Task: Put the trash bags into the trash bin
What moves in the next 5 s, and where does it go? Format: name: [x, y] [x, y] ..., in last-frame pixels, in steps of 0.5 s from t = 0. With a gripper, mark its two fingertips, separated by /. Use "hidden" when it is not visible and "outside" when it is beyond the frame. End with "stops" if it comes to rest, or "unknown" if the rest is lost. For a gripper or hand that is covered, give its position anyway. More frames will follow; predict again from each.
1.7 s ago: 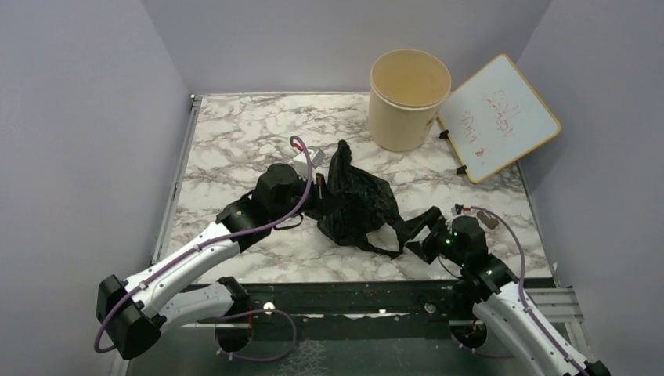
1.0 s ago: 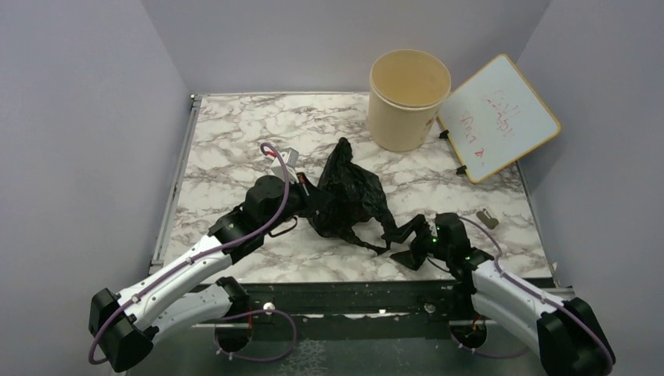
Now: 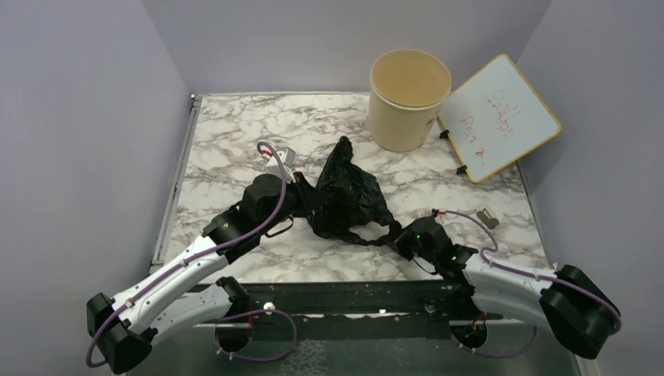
black trash bag: [348, 195] [343, 192] [339, 189] [337, 187] [338, 186] [339, 184] [341, 184] [341, 183] [338, 186] [337, 189] [335, 190]
robot's left gripper: [323, 195]/[326, 195] [317, 206]/[337, 215] [312, 212]/[334, 221] [300, 209]/[323, 218] [284, 205]/[314, 210] [306, 200]/[326, 204] [327, 200]/[328, 200] [330, 175]/[330, 175] [327, 172]/[327, 172] [333, 175]/[333, 175] [323, 170]/[323, 170]
robot's right gripper: [383, 237]/[383, 237] [383, 183]/[383, 183] [381, 187]/[381, 187] [383, 187]/[383, 187] [392, 181]/[392, 181] [389, 180]/[389, 180] [383, 182]/[383, 182] [372, 188]/[377, 190] [370, 186]/[373, 190] [360, 197]/[362, 200] [358, 208]/[359, 211]

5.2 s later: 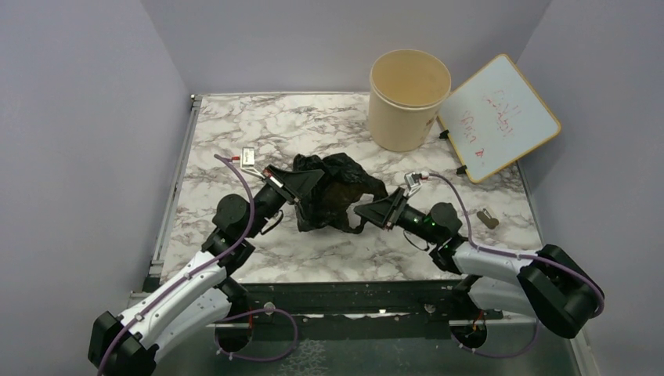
black trash bag: [334, 191] [338, 189] [343, 184] [341, 183] [333, 189] [334, 188] [332, 158] [331, 134] [342, 120] [336, 167] [351, 164]
robot's left gripper: [322, 169]/[322, 169] [321, 170]/[321, 170] [319, 175]/[319, 175] [312, 175]/[312, 175] [305, 178]/[305, 178] [315, 178]/[315, 178] [309, 156]/[309, 156] [255, 132]/[255, 132] [302, 162]/[302, 162] [306, 182]/[306, 182] [297, 97]/[297, 97]
robot's right gripper: [356, 206]/[356, 209] [355, 201]/[354, 203] [368, 184]/[368, 185] [372, 174]/[376, 175] [364, 189]/[368, 192] [361, 193]/[363, 195] [360, 147]/[360, 147] [392, 122]/[392, 122] [389, 129]/[389, 129] [402, 180]/[402, 180] [436, 87]/[436, 87]

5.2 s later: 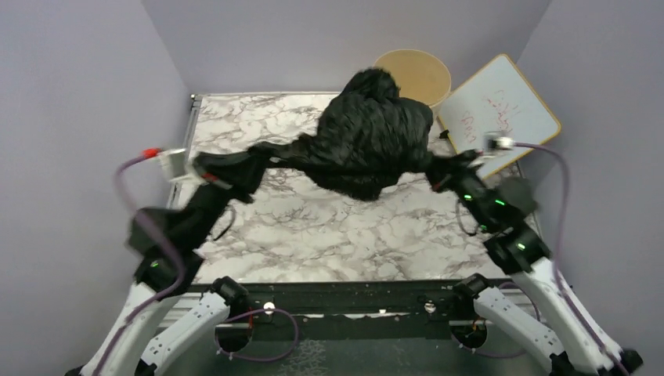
black trash bag: [366, 138] [367, 167] [345, 178] [344, 177] [338, 152] [339, 118] [356, 100] [365, 143] [363, 153] [367, 144] [355, 158]
robot's left gripper: [279, 145]/[279, 145] [313, 177]/[313, 177] [314, 197]/[314, 197] [312, 201]/[312, 201] [324, 63]/[324, 63] [302, 220]/[302, 220] [272, 132]/[272, 132] [319, 132]/[319, 132] [307, 219]/[307, 219] [264, 130]/[264, 130] [316, 203]/[316, 203]
robot's right gripper: [416, 155]/[416, 155] [424, 143]/[424, 143] [393, 179]/[393, 179] [393, 192]/[393, 192] [372, 66]/[372, 66] [392, 197]/[392, 197] [433, 125]/[433, 125] [417, 87]/[417, 87] [404, 212]/[404, 212] [473, 114]/[473, 114] [407, 162]/[407, 162]

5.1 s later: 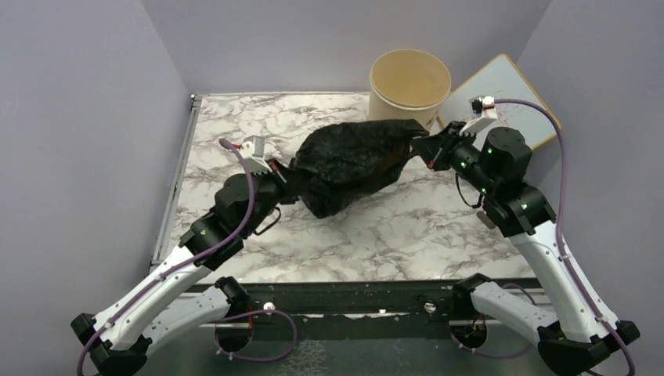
black trash bag: [352, 162] [343, 144] [340, 164] [344, 179] [348, 185] [348, 189] [348, 190] [349, 195] [346, 197] [343, 200] [340, 201]
robot's left gripper: [312, 173]/[312, 173] [295, 143]/[295, 143] [305, 180]/[305, 180] [348, 165]/[348, 165] [350, 170]/[350, 170] [359, 170]/[359, 170] [363, 169]/[363, 169] [372, 172]/[372, 172] [368, 174]/[369, 173] [348, 160]/[363, 161] [343, 182]/[358, 188]
robot's right gripper: [412, 141]/[412, 141] [400, 157]/[400, 157] [393, 167]/[393, 167] [386, 151]/[386, 151] [382, 167]/[386, 168] [380, 165]/[388, 165] [373, 181]/[378, 177] [360, 189]/[363, 184] [358, 183]/[358, 183] [355, 202]/[355, 202] [352, 205]/[352, 205]

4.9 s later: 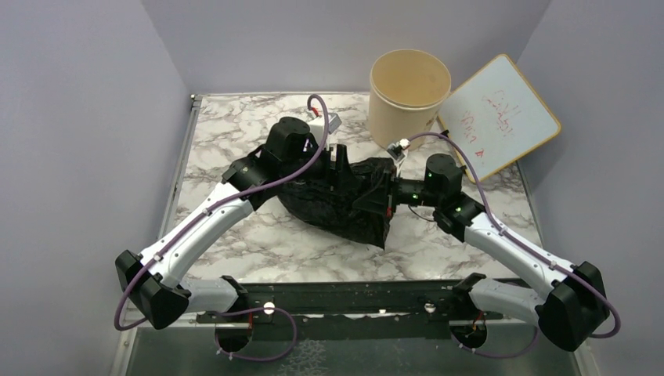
black trash bag: [340, 201] [339, 201] [339, 201] [340, 199] [340, 191] [339, 184] [331, 191] [338, 195] stops
robot's left gripper: [344, 179]/[360, 184] [353, 181]/[361, 186] [358, 191]/[358, 191] [357, 187]/[357, 187] [330, 159]/[330, 159] [321, 153]/[321, 153] [346, 172]/[346, 172] [360, 171]/[360, 171] stops
robot's right gripper: [353, 204]/[353, 204] [352, 209]/[352, 209] [352, 210]/[352, 210] [351, 207]/[355, 203] [388, 182]/[398, 185] [381, 182]/[392, 184] [349, 182]/[353, 179] [352, 190]/[356, 186] stops

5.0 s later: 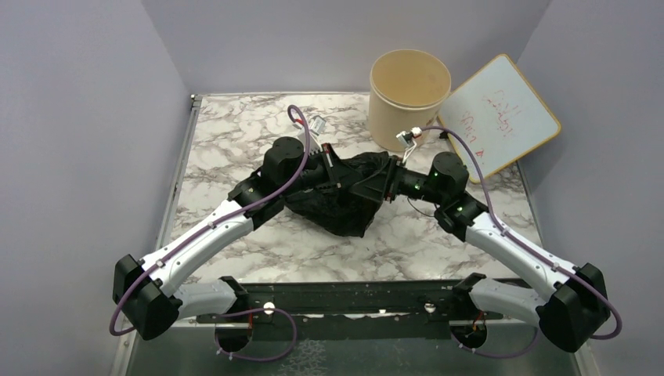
black trash bag: [338, 193] [337, 192] [336, 192] [334, 196] [332, 200] [335, 198] [333, 194] [340, 195] [366, 194] [396, 192] [408, 192]
robot's left gripper: [363, 176]/[363, 176] [362, 174]/[362, 174] [362, 173]/[362, 173] [352, 169]/[365, 172] [361, 190]/[370, 193] [369, 191]/[369, 191] [367, 185]/[367, 185] [354, 174]/[371, 177] [341, 160]/[363, 162] [341, 114]/[369, 111] [357, 101]/[384, 97]
robot's right gripper: [350, 188]/[354, 186] [344, 189]/[352, 186] [349, 184]/[350, 184] [352, 205]/[353, 205] [355, 217]/[355, 216] [356, 212]/[360, 203] [349, 202]/[353, 196] [374, 187]/[374, 187] [433, 172]/[433, 172] [444, 176]/[444, 176] [442, 177]/[442, 177]

